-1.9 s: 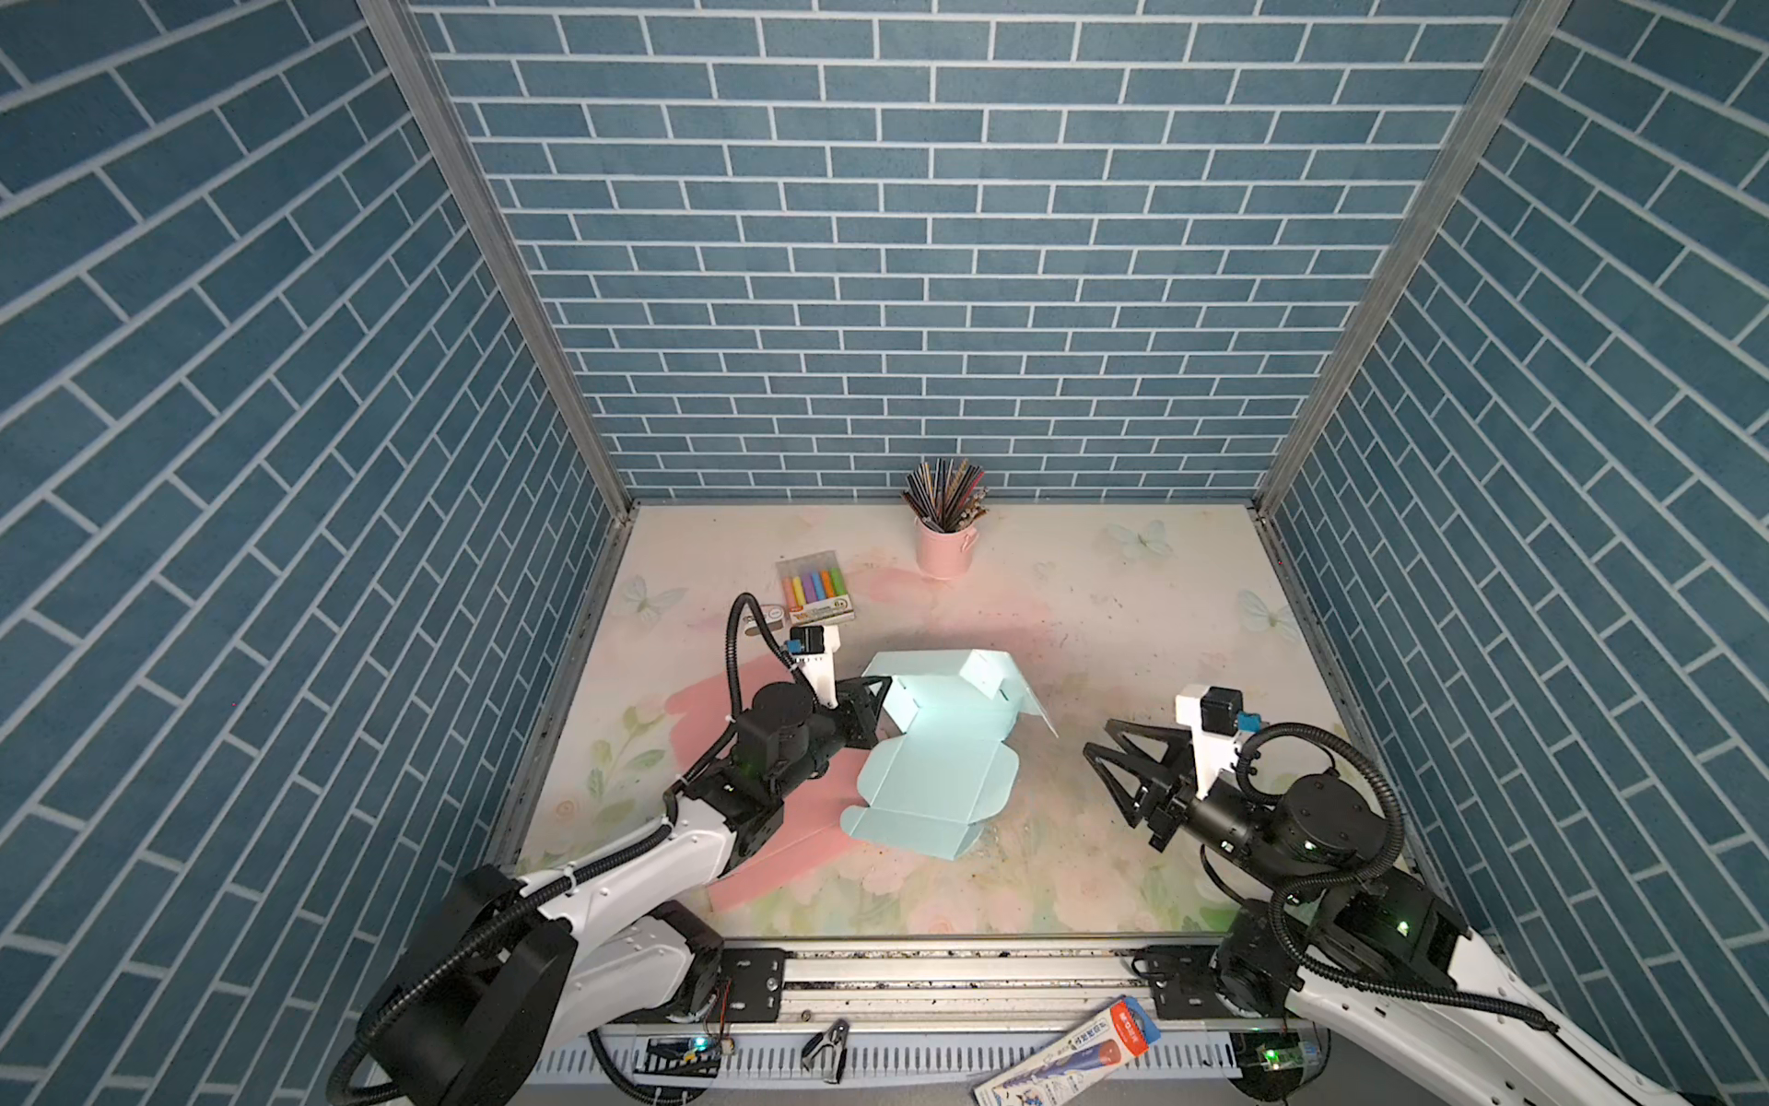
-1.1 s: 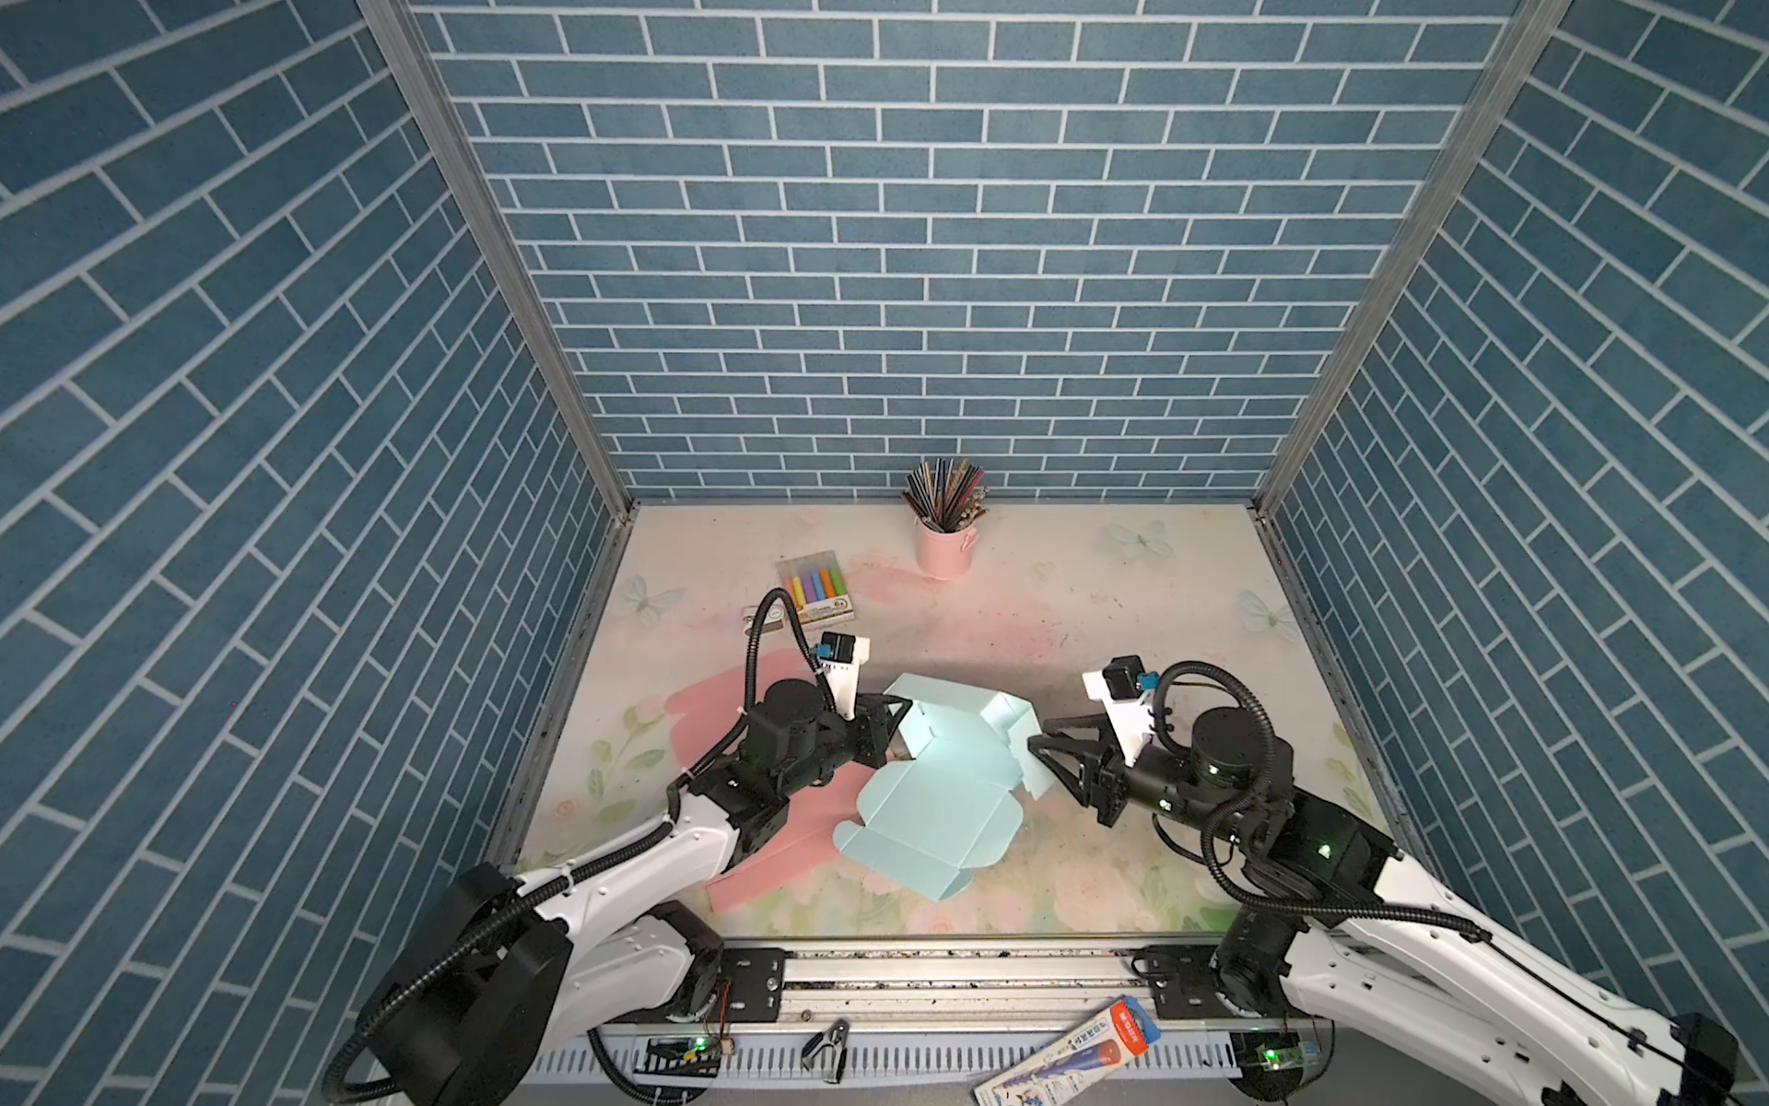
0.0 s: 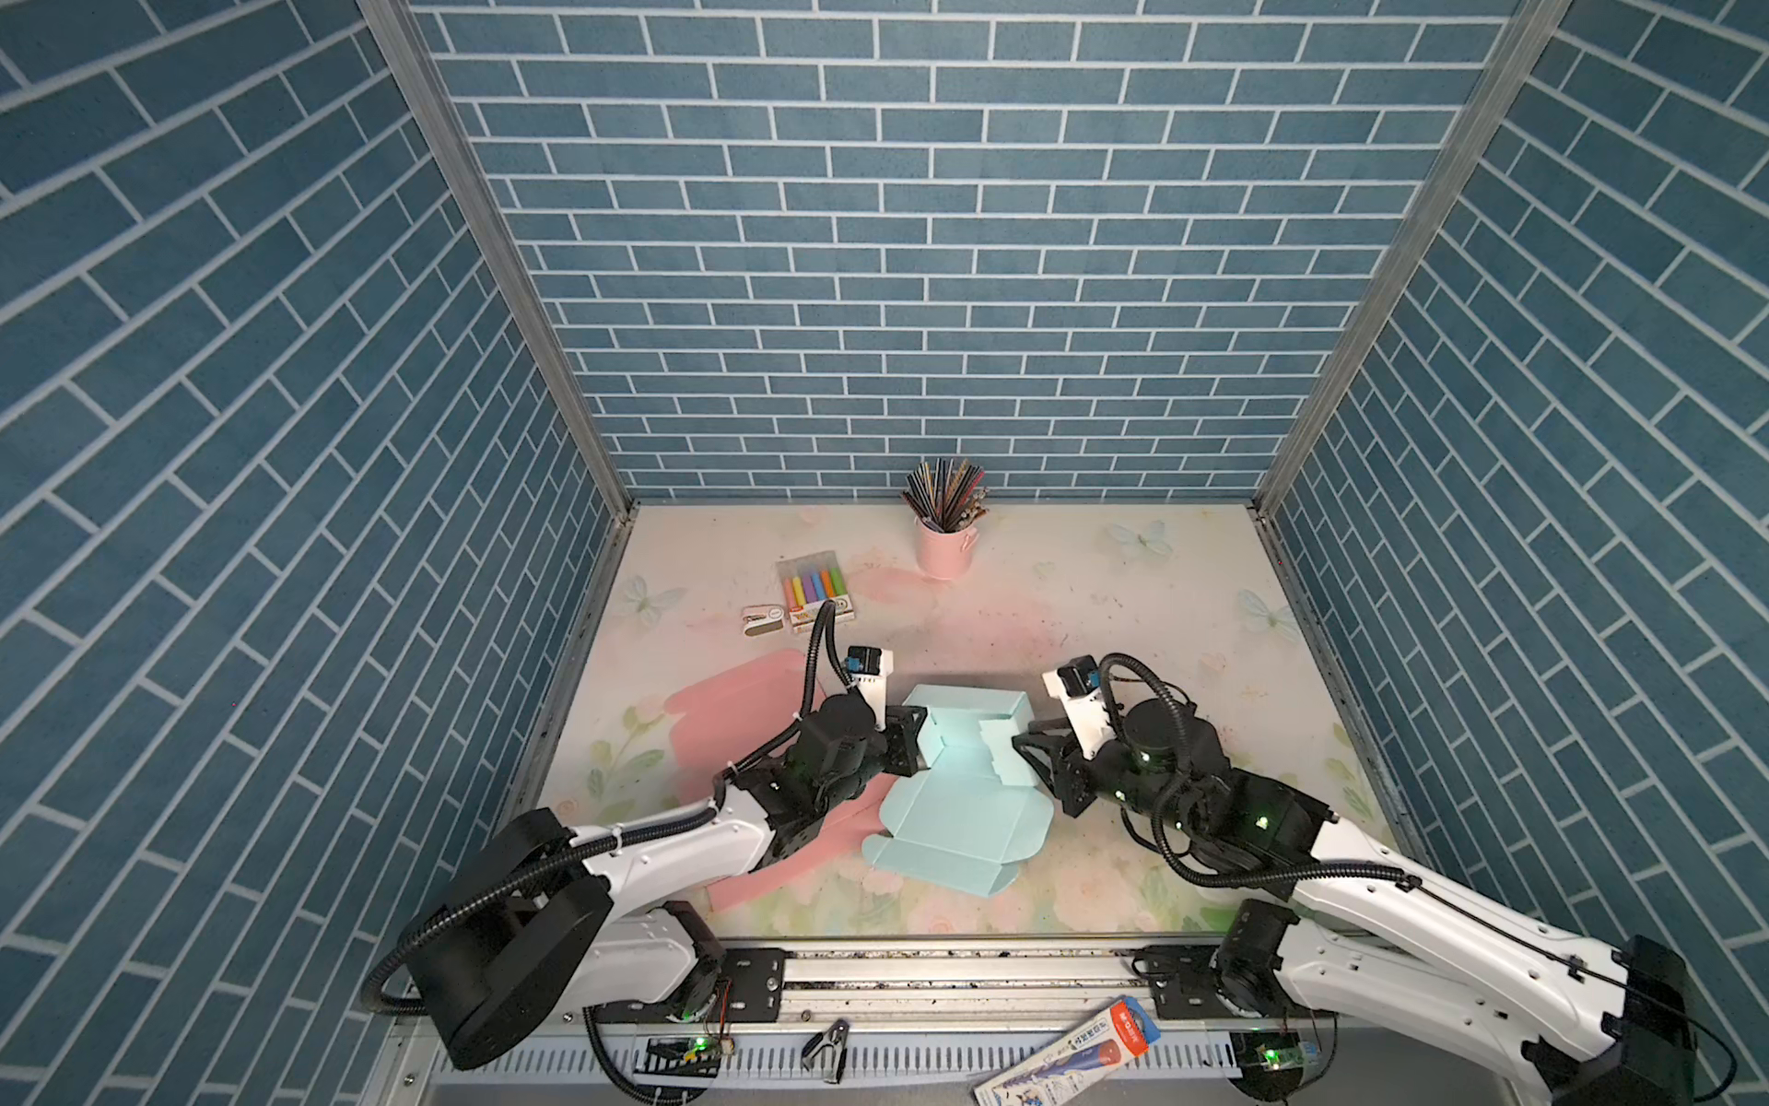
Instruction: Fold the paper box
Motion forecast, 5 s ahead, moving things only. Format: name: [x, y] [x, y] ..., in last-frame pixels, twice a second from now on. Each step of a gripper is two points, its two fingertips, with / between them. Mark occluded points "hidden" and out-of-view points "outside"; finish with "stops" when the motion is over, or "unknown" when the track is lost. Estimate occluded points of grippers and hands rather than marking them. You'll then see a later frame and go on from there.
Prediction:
light blue paper box: [965, 785] [978, 788] [994, 786] [1005, 789] [1016, 796] [1025, 796] [1020, 799] [1021, 806] [1009, 834] [1013, 846] [1014, 849]
robot's left gripper: [922, 711]/[926, 711] [929, 716]/[932, 716] [941, 716]/[944, 716] [950, 724]/[954, 724] [963, 729]/[967, 729] [973, 729]/[976, 729] [970, 731]/[974, 731] [969, 726]/[973, 726] [988, 737]/[992, 739] [1003, 748]/[1007, 751] [1001, 747]/[1004, 750]
robot's right gripper: [1012, 742]/[1027, 730] [1020, 742]/[1039, 731] [1036, 733]/[1056, 725] [1061, 723]/[1068, 721] [1076, 728]/[1084, 726] [1090, 726]/[1095, 724] [1076, 736]/[1091, 732] [1036, 744]/[1078, 729] [1045, 706]/[1081, 694] [1021, 760]/[1047, 748] [1022, 765]/[1045, 753]

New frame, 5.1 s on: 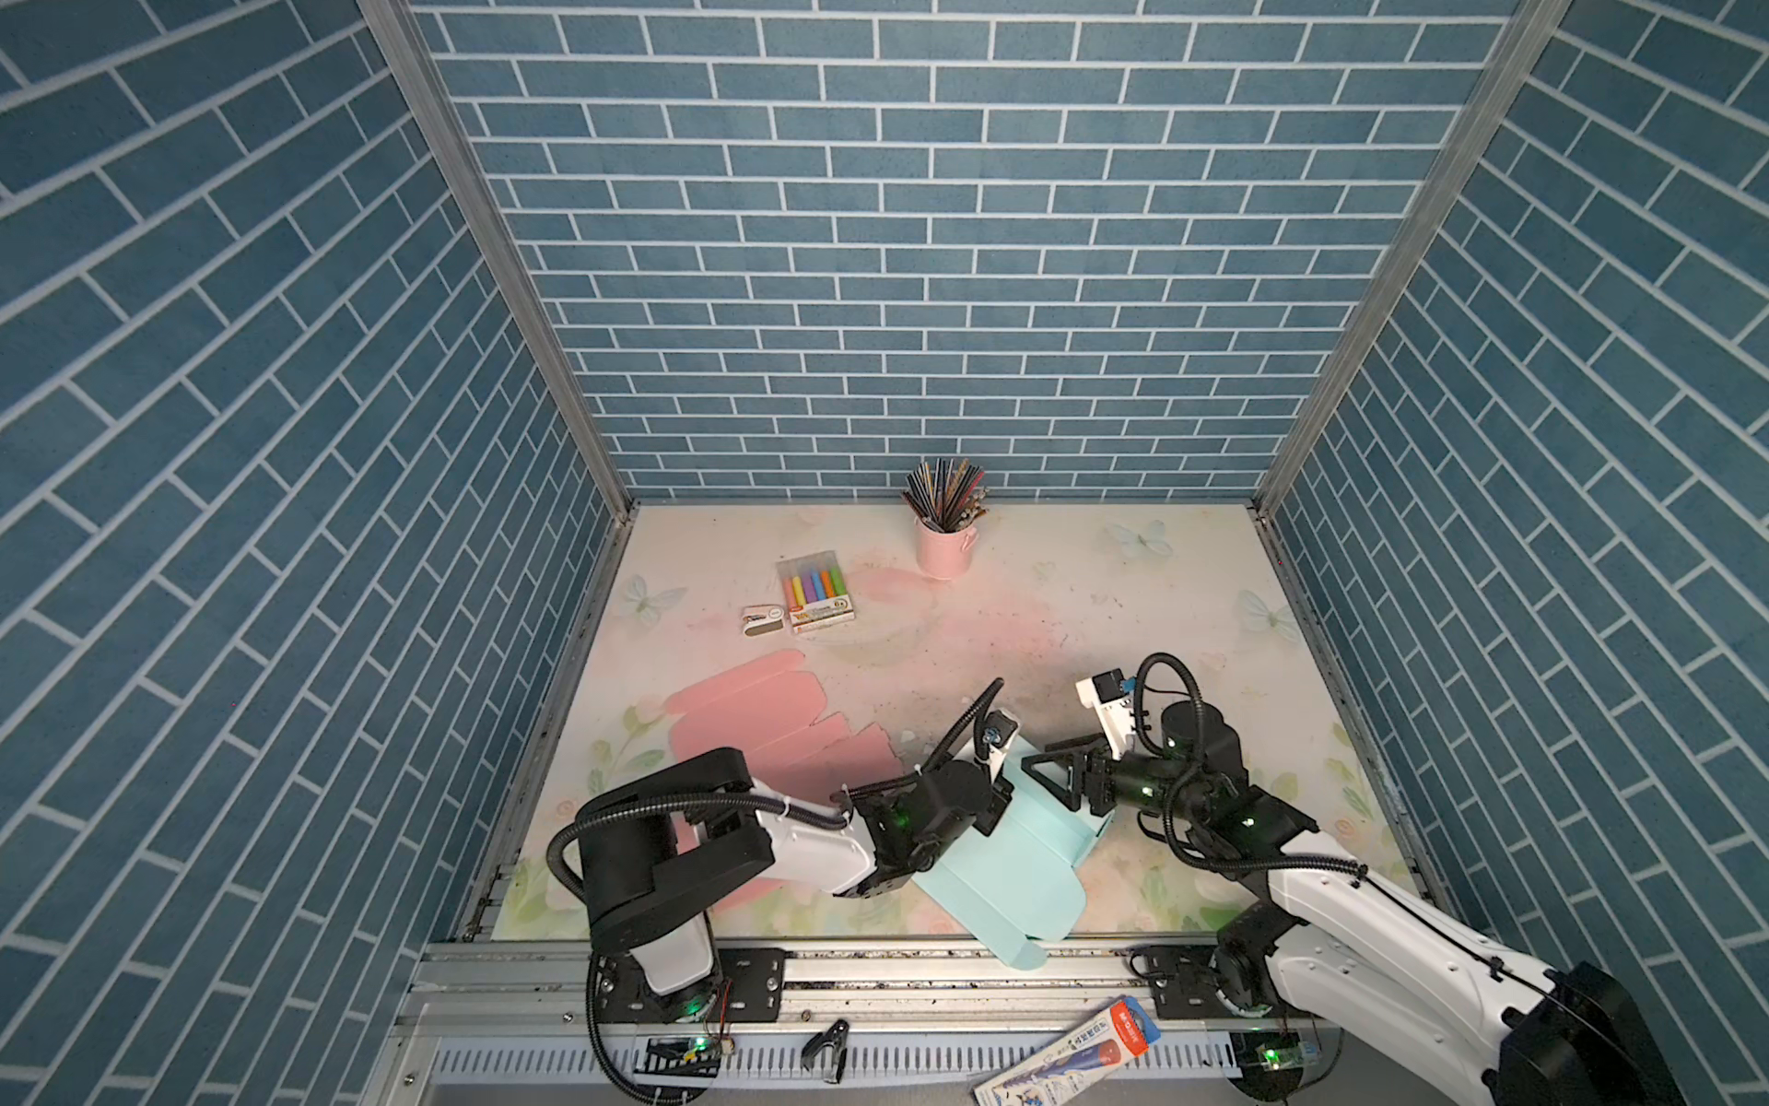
light blue paper box: [1014, 849] [1014, 846] [1015, 841] [1018, 838] [1020, 836] [1020, 831] [1020, 827] [1020, 815] [1023, 801] stops
robot's left gripper: [999, 747]/[1003, 750] [1001, 746]/[1004, 748] [996, 742]/[1004, 748] [992, 747]/[1011, 759] [977, 774]/[1014, 792] [950, 781]/[993, 801] [920, 773]/[963, 788] [898, 755]/[942, 766] [903, 776]/[948, 786] [926, 825]/[967, 828] [972, 830]/[989, 828]
robot's right gripper: [1022, 765]/[1043, 754] [1025, 765]/[1044, 756] [1037, 764]/[1061, 754] [1036, 763]/[1070, 748] [1030, 771]/[1072, 752] [1036, 779]/[1079, 759] [1040, 771]/[1081, 755] [1049, 771]/[1087, 762] [1057, 752]/[1089, 751] stops

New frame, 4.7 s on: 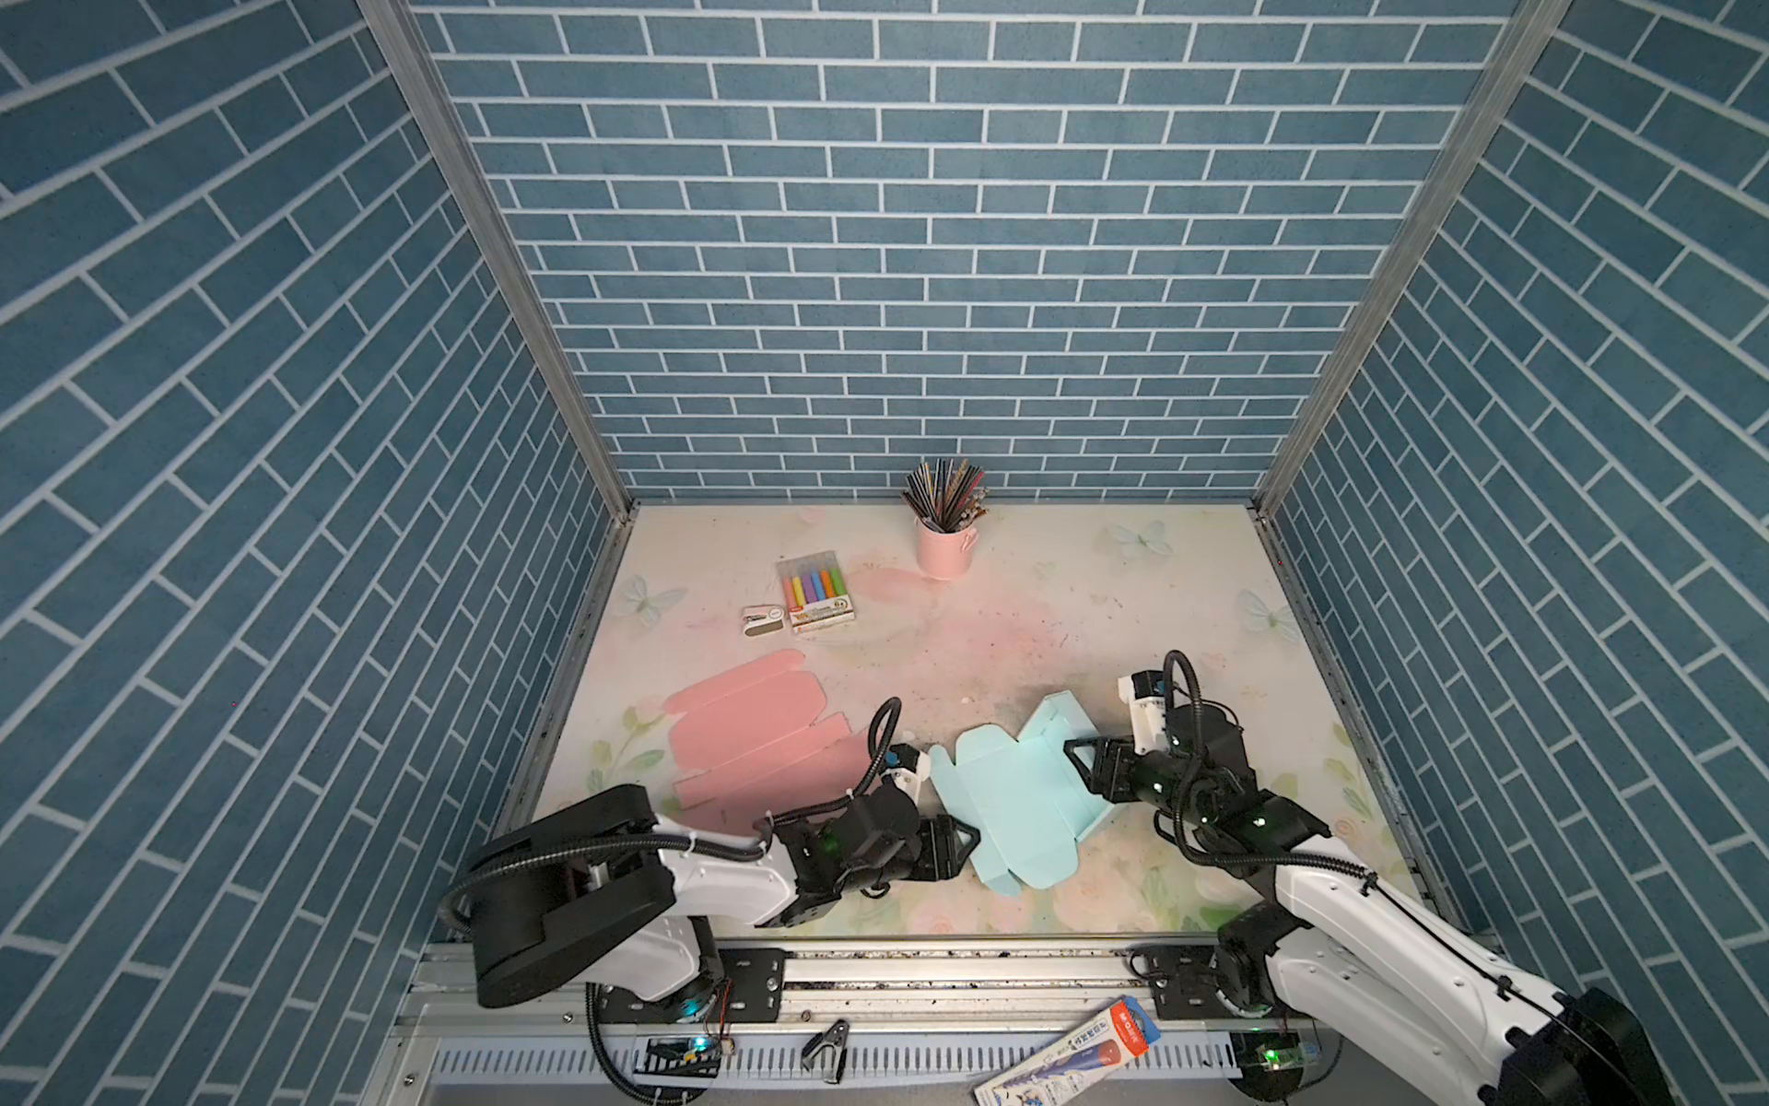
light blue paper box: [1025, 794] [1027, 792] [1028, 789] [1028, 770] [1029, 750] [1019, 768] [993, 792] [977, 800] [970, 810] [962, 790] [957, 779]
robot's left gripper: [944, 837]/[977, 837] [976, 826]/[985, 824] [979, 818]/[982, 818] [968, 796]/[970, 796] [981, 752]/[982, 752] [977, 760]/[979, 761] [948, 774]/[949, 775] [938, 776]/[939, 778] [926, 771]/[927, 773] [890, 735]/[935, 783] [859, 739]/[912, 767]
robot's right gripper: [1065, 747]/[1095, 748] [1066, 752]/[1096, 750] [1062, 756]/[1104, 753] [1072, 751]/[1117, 744] [1080, 690]/[1131, 676] [1049, 714]/[1083, 670] [1021, 743]/[1042, 686] [997, 735]/[1006, 703] [996, 732]/[996, 731] [1007, 736]/[1007, 734] [1010, 732]/[1011, 731]

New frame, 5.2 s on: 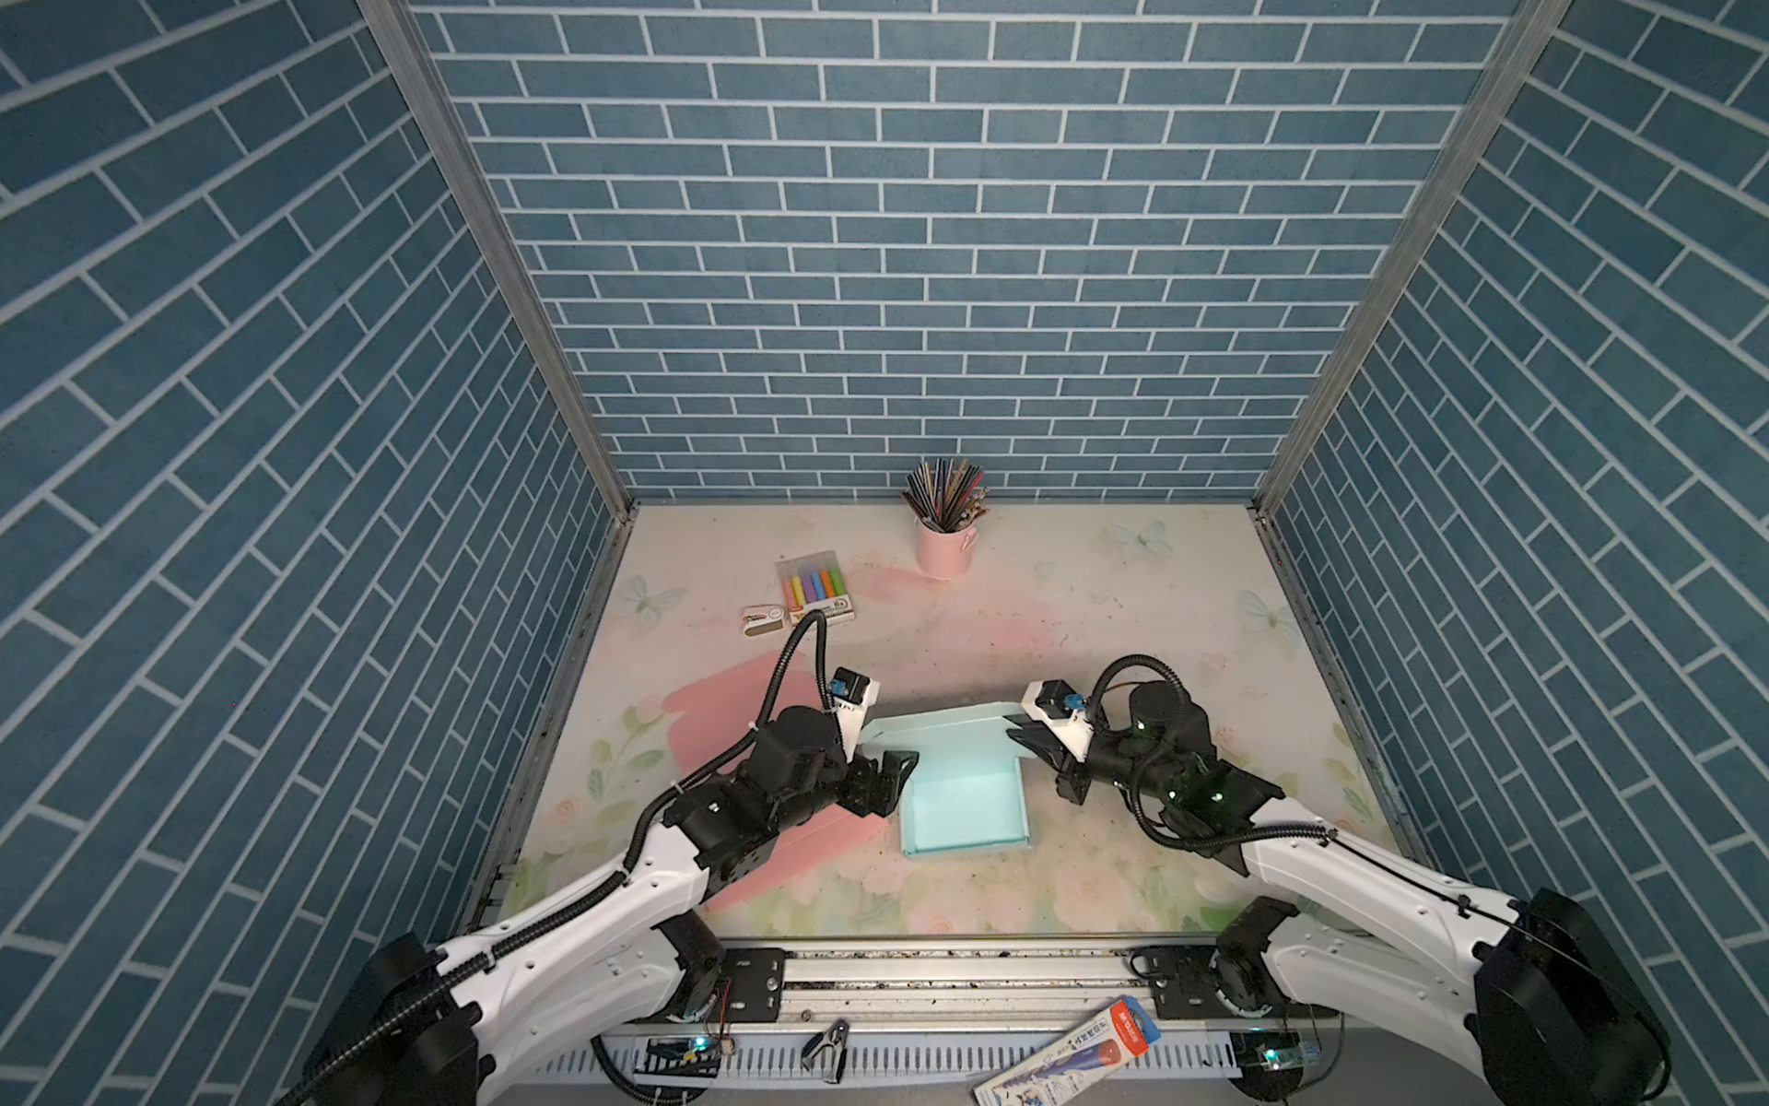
light blue paper box: [956, 777] [956, 774] [959, 771] [959, 771] [959, 770] [959, 763] [974, 742] [989, 729] [998, 727] [1006, 724] [1011, 732]
robot's left gripper: [864, 733]/[916, 757] [865, 733]/[905, 752] [878, 740]/[895, 747] [886, 746]/[888, 747] [888, 748]/[889, 748] [888, 748]/[889, 748] [906, 725]/[907, 725] [934, 705]/[935, 705] [943, 696]/[944, 696] [956, 693]/[957, 693] [957, 706]/[957, 706]
robot's right gripper: [1008, 733]/[1009, 731] [1008, 730]/[1009, 729] [1011, 727]/[1012, 725] [1014, 724]/[1014, 722] [1016, 724]/[1020, 719] [1021, 718]/[1021, 717] [1031, 707]/[1032, 706] [1044, 702]/[1048, 698] [1046, 709]/[1051, 705] [1052, 719]/[1057, 716] [1054, 723]/[1060, 719]

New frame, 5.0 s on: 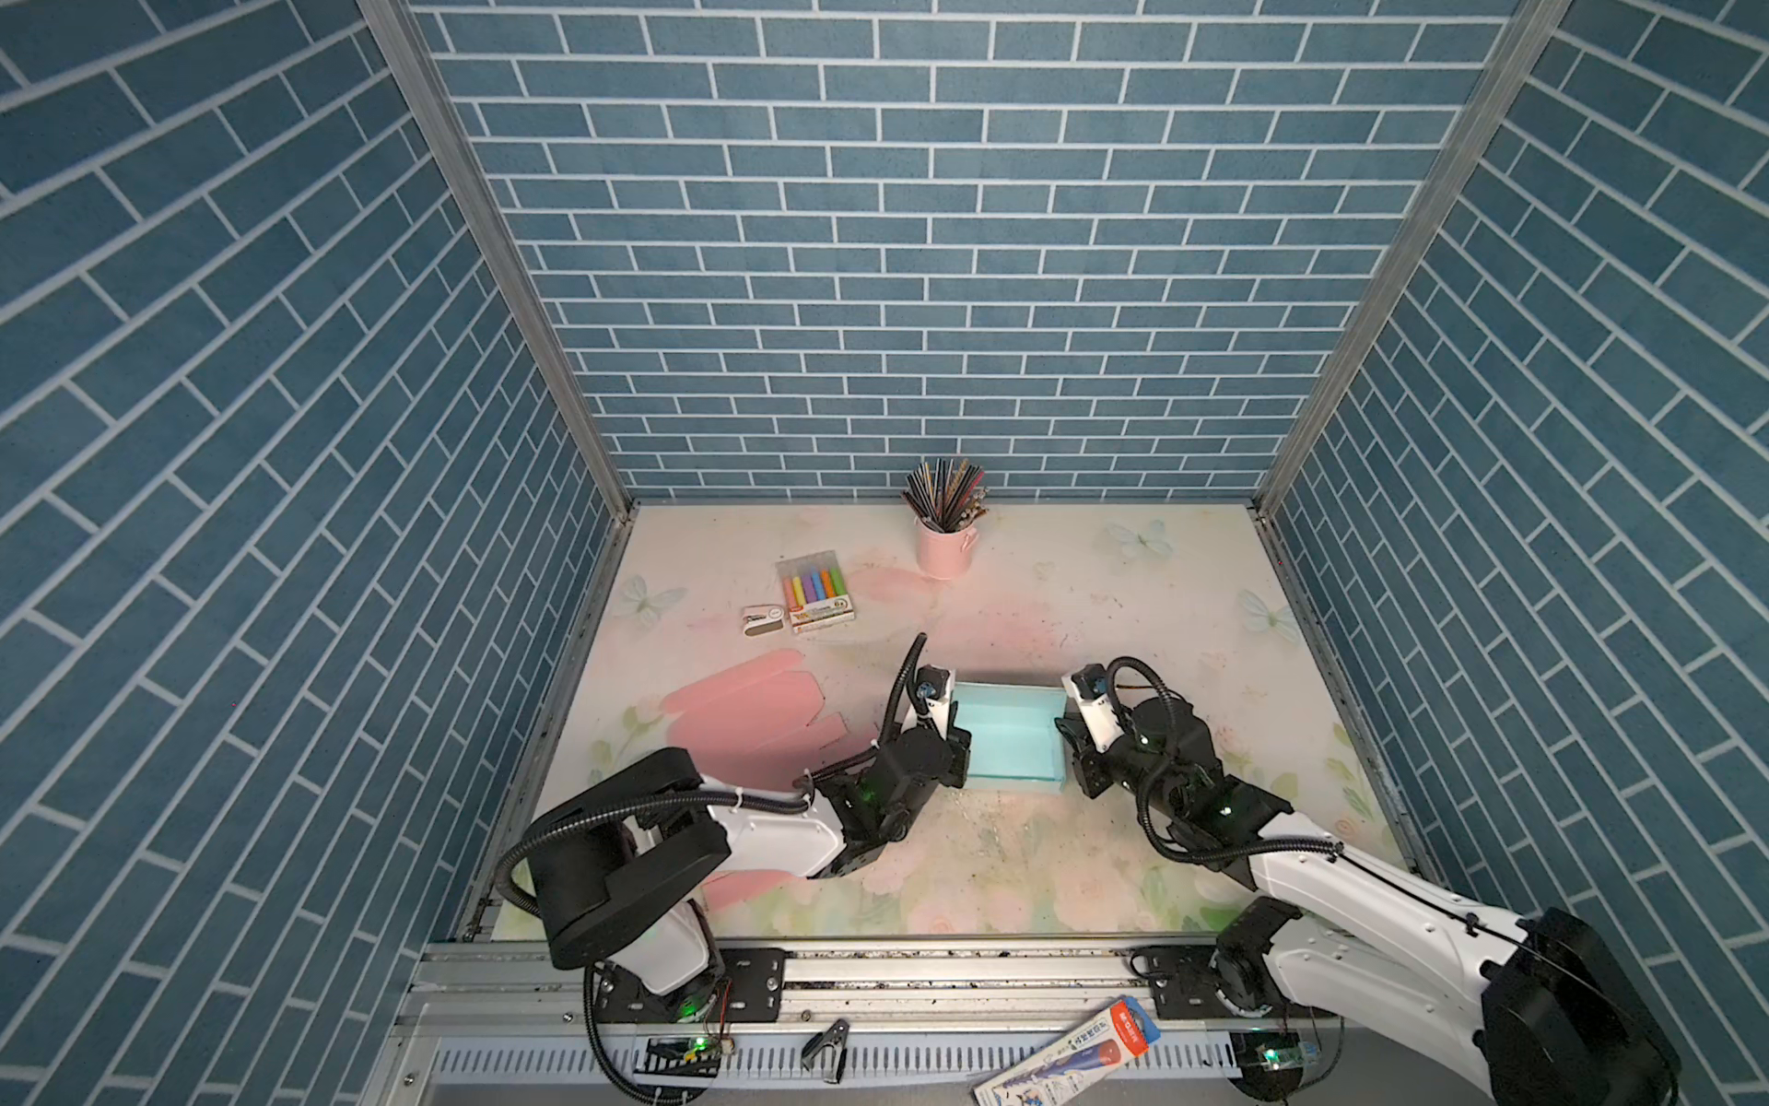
light blue paper box: [1012, 733] [1020, 739] [1033, 748] [1038, 751] [1036, 749] [1039, 751] [1043, 757] stops
robot's left gripper: [957, 707]/[958, 708] [964, 723]/[965, 724] [970, 733]/[970, 733] [977, 734]/[978, 735] [981, 736]/[982, 736] [985, 737]/[986, 738] [988, 751]/[997, 754] [967, 768]/[1018, 788] [966, 773]/[1021, 801] [954, 716]/[997, 728] [971, 737]/[1003, 747]
robot's right gripper: [1054, 723]/[1060, 720] [1061, 733]/[1065, 730] [1065, 744]/[1072, 741] [1080, 759]/[1110, 754] [1083, 723]/[1109, 716] [1050, 716]/[1078, 706] [1054, 731]/[1083, 722] [1058, 746]/[1087, 737] [1059, 748]/[1087, 739] [1061, 751]/[1089, 742] [1061, 764]/[1088, 756]

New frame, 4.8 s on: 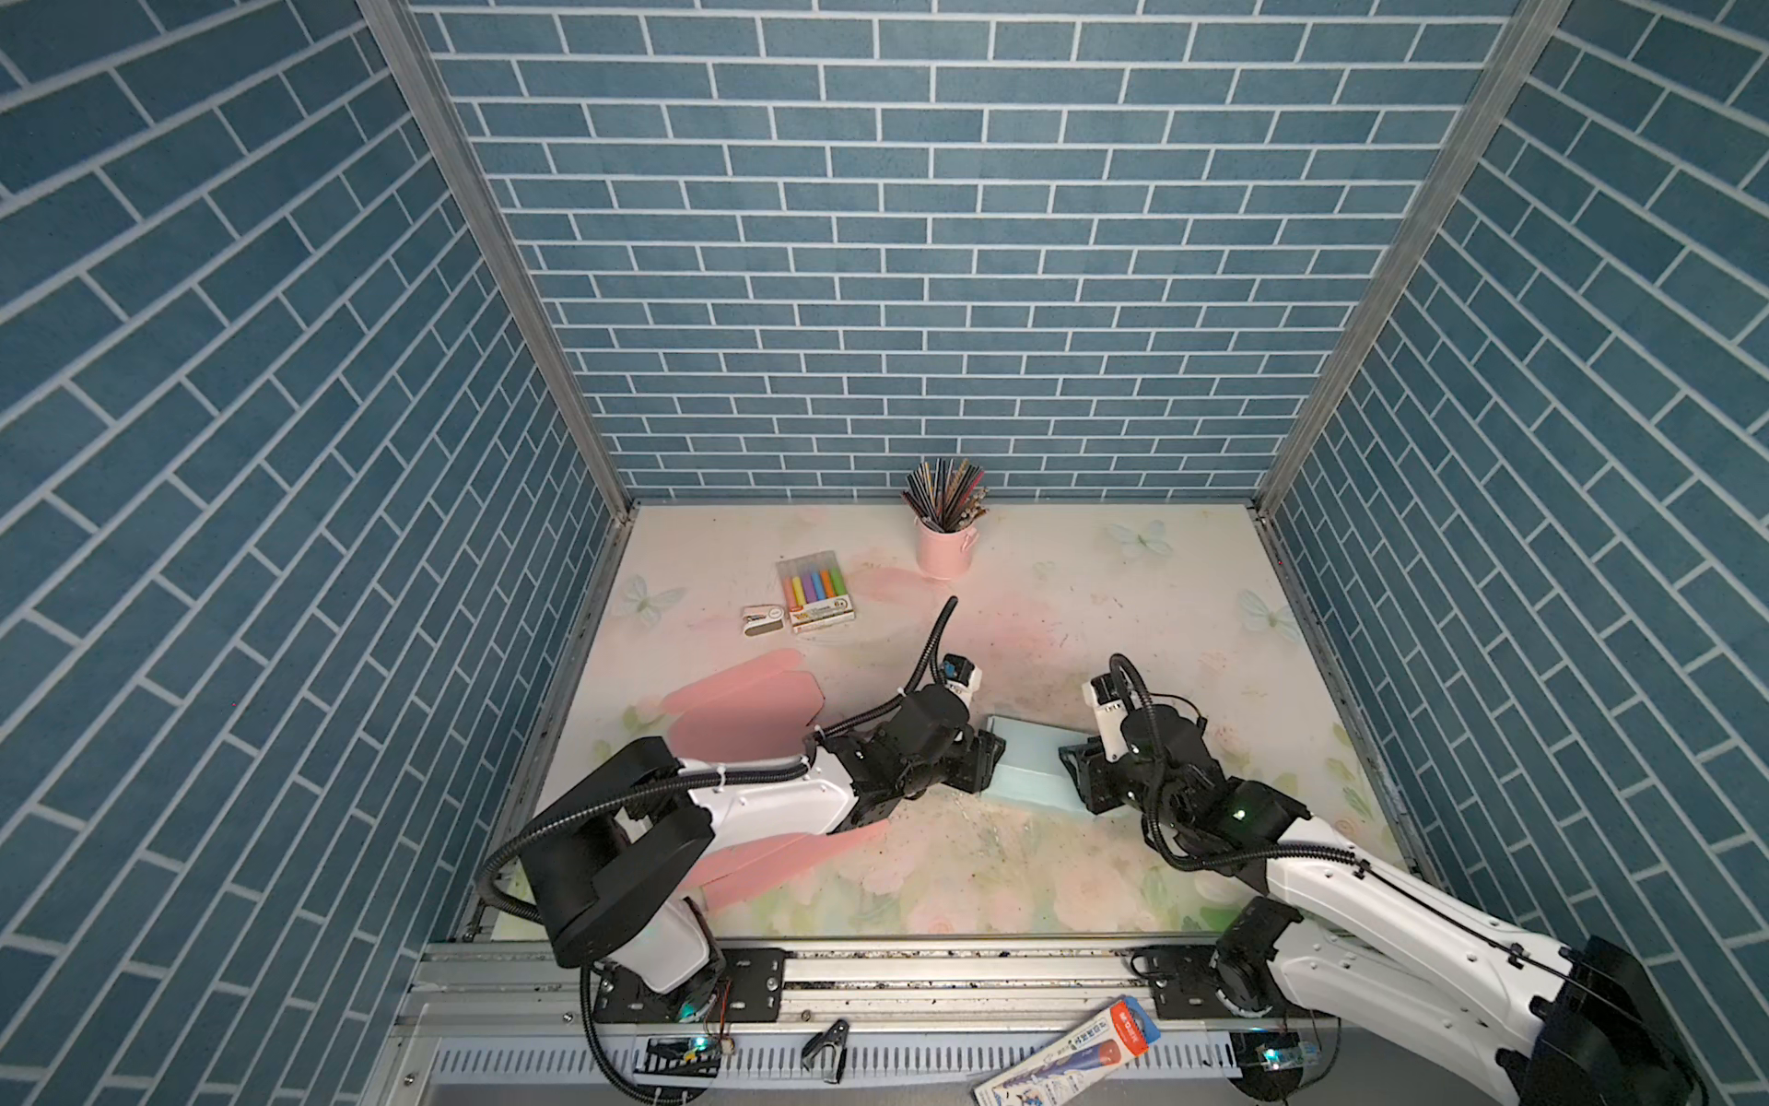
robot's left gripper: [967, 734]/[1003, 745] [976, 738]/[1006, 748] [980, 744]/[1005, 751] [977, 750]/[1000, 757] [977, 750]/[1000, 757] [967, 740]/[1002, 753] [970, 767]/[1008, 786] [978, 781]/[1018, 802] [984, 794]/[1027, 817] [985, 803]/[1030, 826] [969, 802]/[1023, 826]
robot's right gripper: [1060, 753]/[1087, 744] [1060, 768]/[1086, 760] [1059, 773]/[1085, 766] [1060, 774]/[1081, 768] [1061, 777]/[1082, 771] [1054, 776]/[1088, 767] [1052, 812]/[1089, 806] [1053, 826]/[1099, 821] [1055, 835]/[1108, 831] stops

